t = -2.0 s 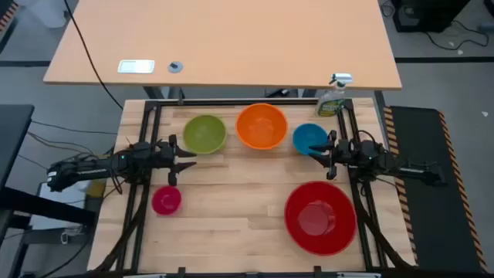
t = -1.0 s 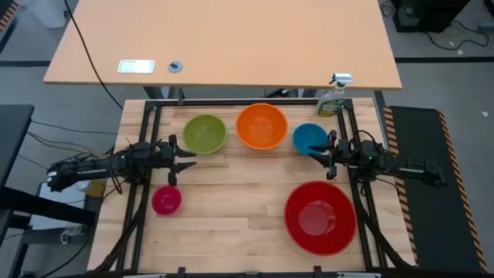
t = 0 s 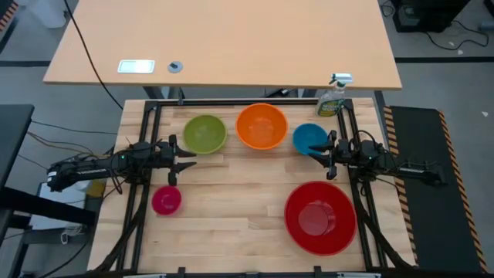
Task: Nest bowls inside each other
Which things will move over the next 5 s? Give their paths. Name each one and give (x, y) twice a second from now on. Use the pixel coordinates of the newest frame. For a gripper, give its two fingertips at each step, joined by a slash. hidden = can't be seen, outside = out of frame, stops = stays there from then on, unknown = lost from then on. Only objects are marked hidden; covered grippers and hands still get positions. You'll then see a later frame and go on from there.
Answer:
robot's left gripper: (196, 157)/(197, 163) (196, 157)/(197, 163) (196, 157)/(197, 163) (196, 156)/(197, 163) (192, 147)/(191, 152) (190, 143)/(189, 148) (192, 149)/(191, 155) (200, 159)/(198, 165) (199, 164)/(199, 171) (202, 169)/(202, 176) (206, 163)/(207, 170)
robot's right gripper: (308, 153)/(308, 148) (308, 153)/(308, 148) (308, 153)/(308, 148) (308, 153)/(308, 148) (320, 141)/(320, 134) (318, 125)/(320, 120) (289, 128)/(290, 122) (251, 131)/(254, 125) (229, 139)/(231, 132) (224, 148)/(226, 141) (241, 147)/(243, 141)

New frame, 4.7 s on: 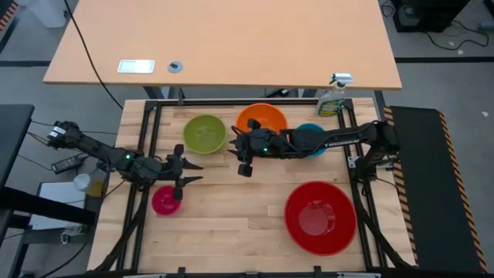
orange bowl: (262, 127) (262, 127) (262, 127) (262, 126) (262, 124) (264, 119) (273, 128) (301, 165) (322, 195) (323, 203) (321, 203)
large red bowl: (320, 218) (320, 218) (320, 218) (320, 218) (320, 218) (320, 218) (320, 218) (320, 218) (320, 217) (321, 214) (322, 206)
robot's left gripper: (203, 169)/(204, 176) (207, 164)/(208, 171) (208, 157)/(210, 163) (211, 159)/(213, 166) (211, 162)/(213, 168) (212, 165)/(213, 172) (215, 162)/(216, 169) (208, 156)/(209, 163) (208, 151)/(210, 159) stops
robot's right gripper: (228, 149)/(230, 143) (250, 149)/(251, 142) (258, 151)/(259, 145) (259, 155)/(260, 144) (264, 149)/(263, 142) (265, 145)/(265, 144) (271, 158)/(271, 157) (295, 191)/(295, 191) (312, 228)/(313, 227) (314, 231)/(316, 227) (312, 230)/(315, 222)

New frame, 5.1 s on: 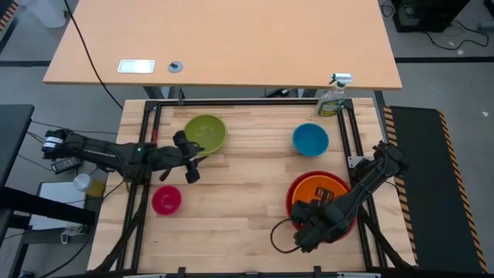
orange bowl: (321, 202) (322, 206) (322, 207) (323, 207) (322, 205) (317, 205) (312, 205) (308, 206) (306, 206) stops
green bowl: (205, 134) (204, 132) (204, 132) (220, 144) (264, 170) (285, 184) (306, 198) (312, 205) (307, 206) (301, 207) (300, 208)
large red bowl: (322, 206) (322, 206) (322, 206) (322, 206) (321, 206) (317, 207) (313, 207) (310, 207) (307, 208) stops
robot's left gripper: (205, 150)/(208, 156) (208, 145)/(212, 155) (207, 142)/(209, 148) (223, 168)/(223, 168) (270, 199)/(270, 199) (307, 205)/(307, 205) (305, 222)/(305, 223) (304, 221)/(301, 225) (306, 221)/(301, 230) (271, 215)/(267, 222) (243, 202)/(241, 210)
robot's right gripper: (309, 221)/(311, 212) (297, 191)/(299, 183) (293, 188)/(295, 181) (296, 175)/(299, 168) (311, 156)/(315, 151) (312, 147)/(316, 141) (311, 149)/(315, 143) (311, 149)/(314, 143) (309, 154)/(313, 149) (308, 158)/(312, 153) (299, 149)/(303, 143)

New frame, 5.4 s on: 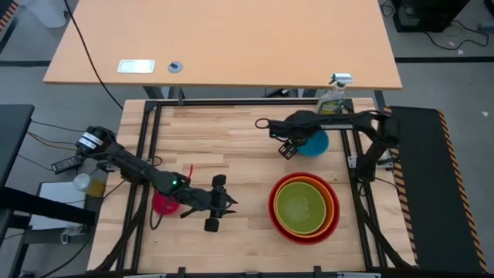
orange bowl: (304, 207) (304, 207) (304, 208) (303, 214) stops
green bowl: (300, 208) (300, 208) (300, 209) (300, 214) (299, 220) (299, 218) stops
blue bowl: (310, 140) (313, 139) (308, 145) (306, 170) (299, 197) (298, 205) (299, 206) (300, 211) stops
small pink bowl: (166, 200) (166, 200) (166, 200) (166, 200) (166, 200) (166, 200) (166, 200) (166, 199) (167, 197) (186, 198) (228, 202)
large red bowl: (304, 208) (304, 208) (304, 210) (302, 215) stops
robot's left gripper: (237, 203)/(236, 211) (235, 206)/(234, 213) (233, 210)/(232, 218) (226, 218)/(224, 226) (209, 204)/(209, 212) (190, 211)/(191, 218) (177, 201)/(179, 207) (173, 203)/(177, 210) (171, 205)/(173, 210) (181, 210)/(181, 211) (225, 225)/(225, 225)
robot's right gripper: (294, 148)/(302, 139) (297, 148)/(301, 143) (301, 156)/(301, 155) (304, 194)/(304, 193) (300, 221)/(299, 220) (300, 227)/(300, 227) (299, 228)/(299, 223) (299, 231)/(301, 217) (301, 231)/(304, 219) (298, 220)/(299, 209) (296, 201)/(297, 193)

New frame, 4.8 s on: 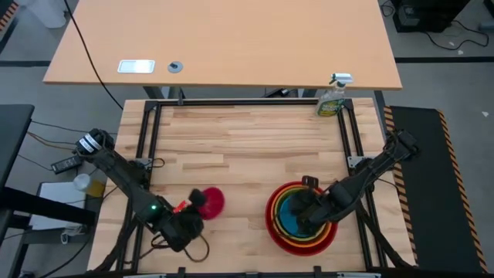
small pink bowl: (210, 203) (256, 199) (289, 203) (298, 213) stops
robot's left gripper: (205, 216)/(205, 216) (254, 215)/(253, 215) (284, 217)/(284, 217) (290, 218)/(288, 220) (297, 215)/(289, 226) (264, 205)/(260, 212) (228, 189)/(226, 197) (203, 179)/(201, 187) (197, 176)/(195, 184) stops
robot's right gripper: (294, 211)/(295, 203) (300, 179)/(303, 171) (307, 161)/(310, 154) (307, 162)/(310, 155) (307, 164)/(310, 157) (310, 161)/(312, 155) (320, 142)/(321, 137) (331, 134)/(332, 129) (337, 133)/(338, 128) (324, 137)/(326, 133) (316, 144)/(317, 140)

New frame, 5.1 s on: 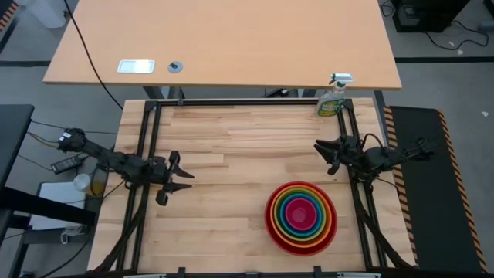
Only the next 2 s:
robot's left gripper: (194, 178)/(192, 186) (184, 187)/(181, 195) (182, 191)/(177, 199) stops

